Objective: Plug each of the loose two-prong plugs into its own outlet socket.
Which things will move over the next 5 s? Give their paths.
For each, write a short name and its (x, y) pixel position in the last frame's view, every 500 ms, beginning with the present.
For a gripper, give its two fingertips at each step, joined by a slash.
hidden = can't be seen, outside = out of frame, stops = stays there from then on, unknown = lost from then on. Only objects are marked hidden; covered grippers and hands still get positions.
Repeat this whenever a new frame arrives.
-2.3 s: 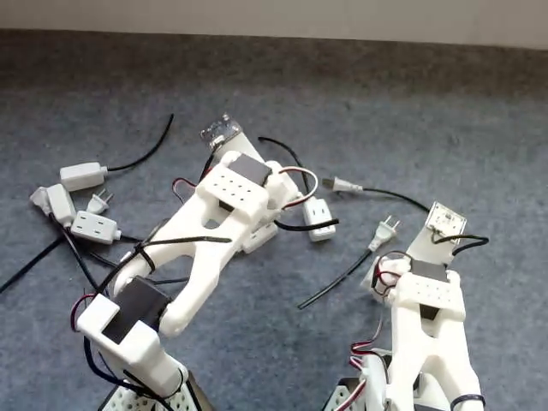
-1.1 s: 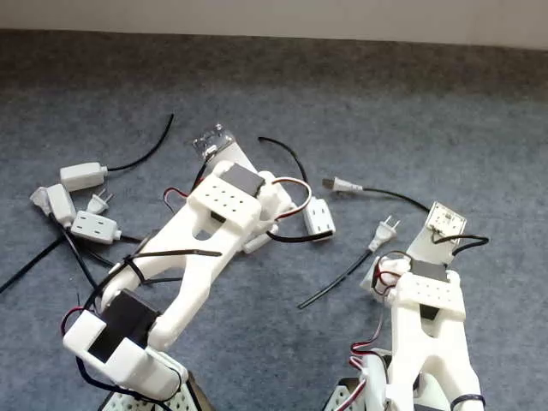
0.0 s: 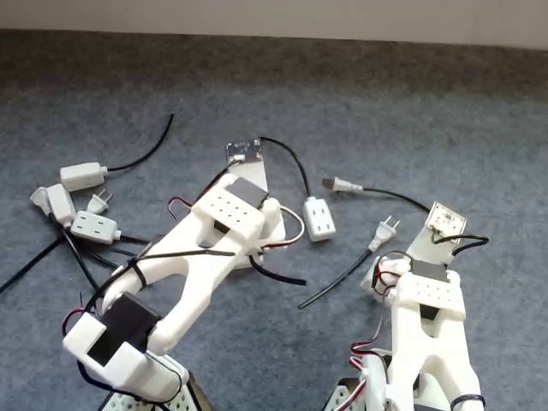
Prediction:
white two-prong plug with black cord: (249, 244) (248, 249) (248, 251) (248, 250) (248, 249) (254, 253) (259, 257) (263, 253) (266, 235) (269, 218) (265, 193)
white outlet socket with black cord: (243, 255) (244, 255) (243, 254) (241, 253) (241, 253) (243, 249) (246, 245) (248, 236) (249, 220) (249, 203) (245, 182)
left gripper: (259, 245)/(240, 245) (268, 262)/(239, 245) (258, 263)/(229, 235) (229, 252)/(216, 223) (216, 260)/(214, 228) (221, 239)/(215, 209) (226, 218)/(216, 191) (232, 205)/(220, 180) (239, 205)/(228, 182) (246, 204)/(236, 184) (246, 192)/(235, 175)

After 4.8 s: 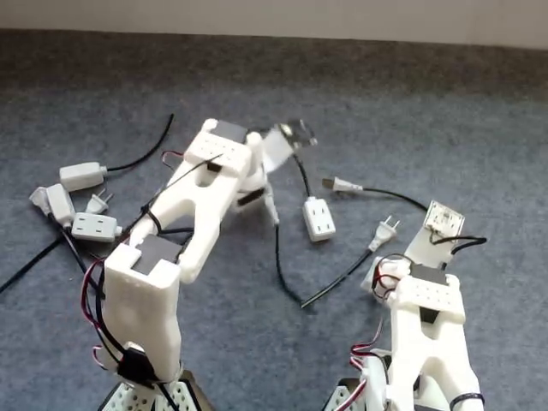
white two-prong plug with black cord: (271, 208) (257, 171) (243, 134) (230, 98) stops
white outlet socket with black cord: (250, 193) (237, 164) (223, 135) (210, 106) stops
white outlet socket with black cord: (319, 218) (319, 218) (319, 218) (319, 218) (319, 218) (319, 218) (319, 218) (319, 215) (319, 211) (319, 207) hidden
left gripper: (250, 204)/(241, 185) (240, 173)/(226, 161) (229, 143)/(212, 136) (219, 112)/(198, 112) (165, 104)/(131, 115) (158, 134)/(117, 147) (181, 188)/(137, 199) (184, 197)/(141, 208) (182, 194)/(141, 208) (181, 192)/(140, 207) (169, 189)/(133, 206)
right gripper: (384, 285)/(401, 294) (384, 285)/(401, 294) (384, 285)/(401, 294) (384, 285)/(401, 294) (382, 283)/(399, 292) (357, 268)/(381, 273) (318, 244)/(350, 243) (309, 232)/(341, 230) (308, 222)/(336, 221) (309, 204)/(333, 207) (276, 191)/(298, 201)

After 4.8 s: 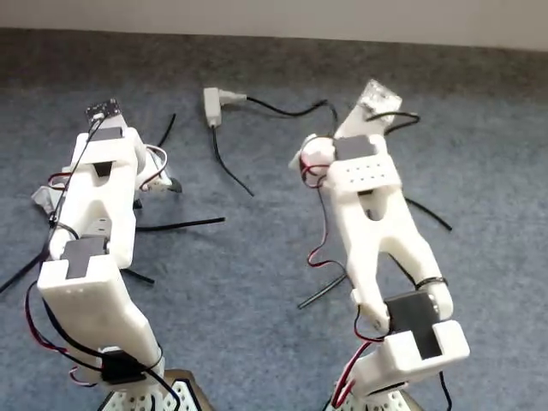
white two-prong plug with black cord: (43, 200) (43, 200) hidden hidden hidden hidden hidden (32, 208) (28, 212) (30, 216) hidden
white outlet socket with black cord: (61, 205) hidden hidden hidden hidden hidden hidden (53, 192) (50, 186) stops
left gripper: (181, 192)/(140, 207) (152, 184)/(122, 204) (144, 187)/(118, 205) (144, 187)/(118, 205) (138, 185)/(111, 203) (107, 188)/(83, 206) (71, 192)/(49, 209) (40, 197)/(22, 212) (35, 204)/(19, 215) (38, 211)/(21, 219) (48, 218)/(27, 214)
right gripper: (316, 174)/(337, 185) (216, 216)/(238, 226) (218, 228)/(244, 236) (229, 174)/(256, 186) (275, 146)/(307, 148) (290, 176)/(322, 174) (295, 218)/(326, 214) (300, 253)/(330, 247) stops

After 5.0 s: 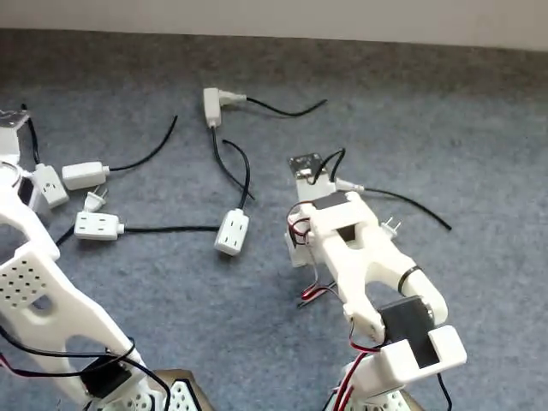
white two-prong plug with black cord: hidden (37, 226) (47, 234) hidden hidden hidden hidden hidden hidden (210, 198) (210, 191)
white two-prong plug with black cord: (94, 201) (94, 201) (94, 201) (93, 201) (88, 200) (80, 196) (74, 195) (74, 197) hidden (74, 197) (74, 197)
left gripper: (48, 218)/(27, 214) (48, 238)/(27, 223) (56, 251)/(32, 233) (67, 244)/(42, 230) (64, 233)/(45, 222) (61, 228)/(45, 219) (34, 201)/(18, 192) (56, 190)/(39, 184) (132, 197)/(113, 195) (204, 198)/(187, 194) (222, 186)/(204, 184)

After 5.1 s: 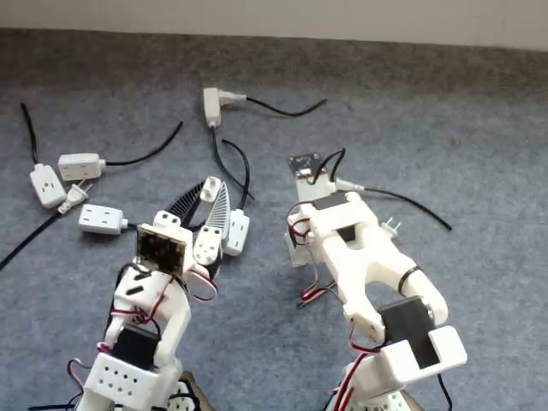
white two-prong plug with black cord: (210, 189) (207, 189) (231, 201) hidden hidden hidden (240, 189) (240, 189) hidden (235, 191) (216, 196)
left gripper: (223, 183)/(205, 182) (222, 181)/(202, 182) (246, 195)/(224, 195) (246, 195)/(224, 195) (245, 195)/(224, 196) (245, 195)/(225, 195) (247, 193)/(231, 193) (247, 194)/(231, 193) (247, 195)/(230, 193) (243, 195)/(227, 194) (223, 198)/(208, 197)
right gripper: (300, 253)/(330, 247) (286, 227)/(313, 221) (283, 150)/(309, 143) (229, 207)/(252, 192) (215, 221)/(234, 207) (228, 203)/(243, 194) (262, 184)/(276, 177) (257, 167)/(272, 162) (237, 169)/(251, 161) (281, 155)/(294, 150) (361, 173)/(377, 170)

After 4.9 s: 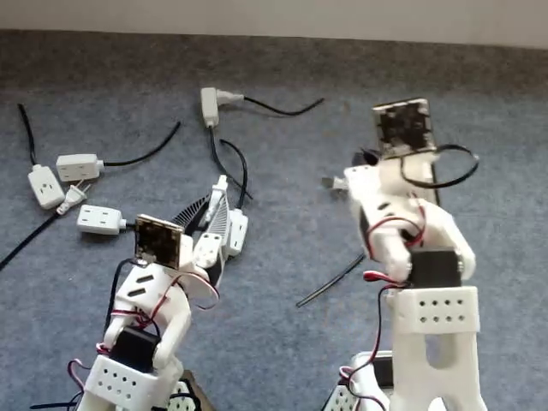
white outlet socket with black cord: (231, 233) (231, 233) (231, 233) (231, 233) (231, 233) (231, 233) (230, 234) (231, 234) (235, 231) (240, 228) (243, 227)
white two-prong plug with black cord: (218, 193) (210, 205) hidden hidden hidden hidden hidden hidden hidden hidden hidden
left gripper: (225, 195)/(210, 194) (215, 210)/(199, 206) (206, 225)/(193, 215) (213, 220)/(209, 204) (216, 227)/(215, 211) (219, 234)/(221, 217) (224, 241)/(227, 223) (223, 242)/(226, 225) (225, 238)/(228, 221) (227, 235)/(229, 218) (228, 233)/(230, 216)
right gripper: (355, 156)/(371, 152) (377, 234)/(395, 233) (372, 273)/(389, 273) (370, 287)/(387, 287) stops

